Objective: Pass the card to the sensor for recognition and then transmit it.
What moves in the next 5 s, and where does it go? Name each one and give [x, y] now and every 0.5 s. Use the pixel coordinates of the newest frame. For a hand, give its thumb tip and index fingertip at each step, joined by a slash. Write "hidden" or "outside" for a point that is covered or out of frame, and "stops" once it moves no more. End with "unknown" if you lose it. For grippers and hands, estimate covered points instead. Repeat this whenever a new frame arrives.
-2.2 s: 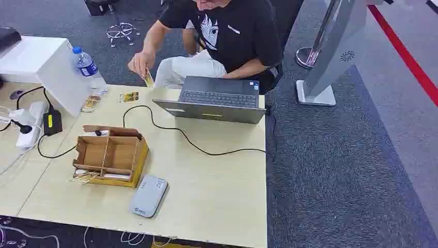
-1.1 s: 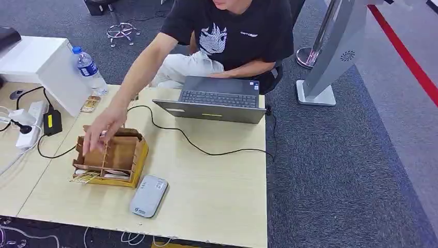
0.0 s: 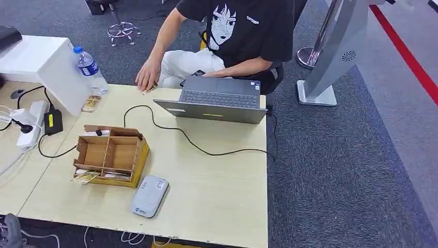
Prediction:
yellow picture card: [146, 88] [134, 82] [105, 111] [102, 137] [138, 143] [159, 159] [157, 181] [155, 187] [153, 185] [142, 164] [131, 144]
robot hand: [12, 216]/[1, 225] [6, 197]/[0, 200] [53, 169]/[19, 153] [104, 152]/[64, 117] [139, 151]/[128, 122] [161, 164]/[161, 154] [159, 186]/[158, 176] [157, 191]/[156, 182] [154, 188]/[153, 180] [142, 168]/[141, 160] [131, 148]/[128, 140]
human hand on the left: [154, 84]/[147, 90] [134, 75]/[128, 78] [110, 100]/[104, 102] [114, 123]/[108, 126] [145, 125]/[140, 128] [125, 142]/[118, 153] [109, 167]/[102, 174] [110, 167]/[105, 178] [112, 160]/[109, 178] [117, 147]/[117, 159] [121, 133]/[124, 139]

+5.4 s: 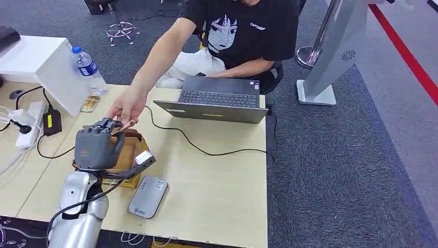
yellow picture card: [116, 180] [116, 180] [116, 180] [116, 180] [116, 180] [116, 180] [111, 163] [102, 136] [94, 108] [109, 90] [139, 77]
yellow picture card: [123, 127] [146, 72] [150, 83] [155, 94] [157, 98] stops
robot hand: [122, 132]/[118, 125] [146, 160]/[134, 120] [139, 172]/[133, 132] [133, 184]/[132, 145] [125, 188]/[125, 150] [118, 188]/[118, 158] [111, 171]/[112, 149] [104, 142]/[104, 126] [97, 112]/[95, 102] [72, 113]/[67, 112] [36, 135]/[25, 143]
human hand on the left: [125, 122]/[131, 124] [150, 70]/[142, 70] [166, 68]/[160, 70] [183, 66]/[179, 69] [190, 62]/[189, 67] outside outside outside [110, 98]/[120, 108] [124, 90]/[133, 98] [147, 77]/[153, 83]
human hand on the right: [207, 76]/[198, 81] [213, 77]/[203, 81] [216, 77]/[206, 81] [219, 77]/[210, 81] stops

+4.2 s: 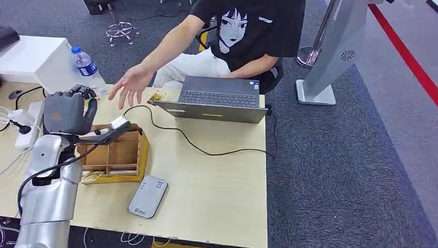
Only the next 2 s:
yellow picture card: [90, 97] [121, 85] [151, 72] [171, 70] [173, 69]
robot hand: [94, 101]/[92, 93] [57, 122]/[50, 124] [21, 143]/[8, 155] outside outside
human hand on the left: [110, 98]/[120, 108] [133, 85]/[141, 92] [156, 72]/[161, 77] [172, 65]/[175, 71] [174, 64]/[178, 71]

